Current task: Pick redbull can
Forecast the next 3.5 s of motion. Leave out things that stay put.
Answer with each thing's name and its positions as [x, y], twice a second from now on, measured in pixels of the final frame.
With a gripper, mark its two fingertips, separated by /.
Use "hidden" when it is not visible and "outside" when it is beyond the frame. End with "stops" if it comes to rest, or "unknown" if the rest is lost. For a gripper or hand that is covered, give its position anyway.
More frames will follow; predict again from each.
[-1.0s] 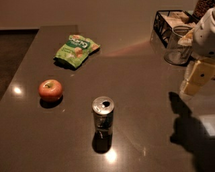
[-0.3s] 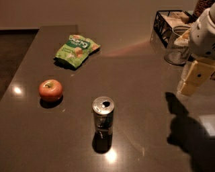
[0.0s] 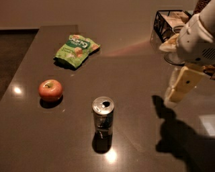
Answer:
slim Red Bull can: [103, 117] [103, 117] [103, 117] [103, 117] [103, 117] [103, 105] [103, 93] [102, 85]
robot gripper: [160, 48]/[168, 104] [139, 58]/[148, 119] [123, 69]/[131, 127] [110, 79]/[116, 131] [96, 90]/[101, 135] [95, 80]/[99, 117] [93, 70]/[97, 99] [92, 64]/[95, 87]

